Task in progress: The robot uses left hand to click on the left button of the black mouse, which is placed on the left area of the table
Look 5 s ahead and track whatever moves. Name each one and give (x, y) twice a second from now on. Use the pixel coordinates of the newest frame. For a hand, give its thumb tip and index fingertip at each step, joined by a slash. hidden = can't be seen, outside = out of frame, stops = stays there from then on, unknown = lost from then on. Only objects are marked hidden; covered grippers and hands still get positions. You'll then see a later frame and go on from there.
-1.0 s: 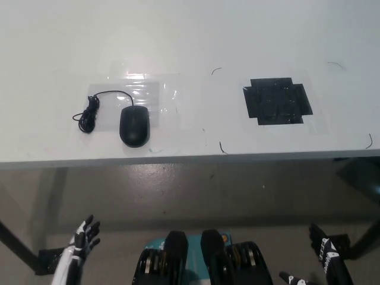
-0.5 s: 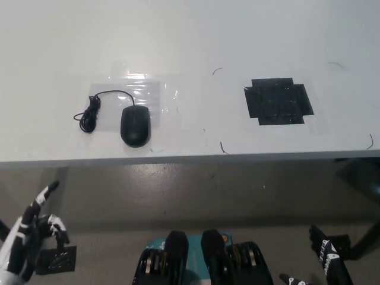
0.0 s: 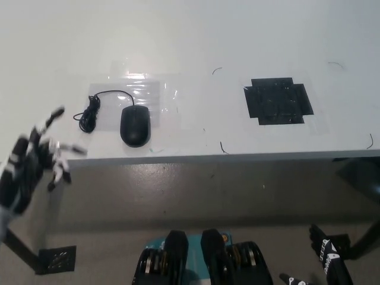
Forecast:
left robot hand: (24, 137)/(63, 110) (46, 57)/(89, 49) (103, 21)/(125, 40) (113, 27)/(111, 56) (116, 44)/(102, 66) (143, 60)/(126, 80) (146, 73)/(127, 92) (142, 76)/(122, 99) (143, 78)/(121, 102) (150, 85)/(129, 108) (155, 92)/(135, 111)
right robot hand: (280, 276)/(313, 226) (281, 276)/(313, 226) (281, 277)/(314, 226) (281, 274)/(313, 223) (283, 272)/(314, 221) (281, 271)/(311, 219) (280, 267)/(311, 215) (280, 266)/(311, 213) (280, 265)/(311, 211) stops

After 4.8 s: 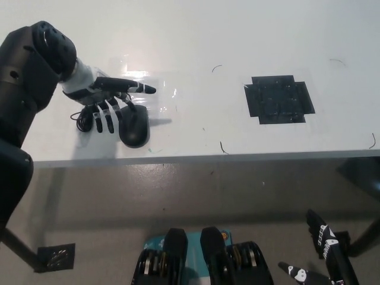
black wired computer mouse: (134, 126) (134, 126) (134, 126) (134, 126) (134, 126) (136, 126) (141, 126) stops
left robot hand: (155, 91)/(135, 110) (156, 93)/(136, 113) (150, 31)/(132, 61) (143, 46)/(122, 73) (143, 71)/(119, 93) (152, 96)/(128, 111) (159, 87)/(135, 101) outside (125, 159)/(129, 206) outside (125, 210)/(163, 207)
right robot hand: (279, 264)/(309, 211) (279, 262)/(309, 208) (281, 262)/(309, 208) (281, 262)/(309, 208) (281, 263)/(310, 208) (282, 263)/(311, 208) (284, 262)/(313, 207) (285, 267)/(314, 211) (290, 279)/(317, 231) (299, 284)/(320, 256) (296, 280)/(321, 242)

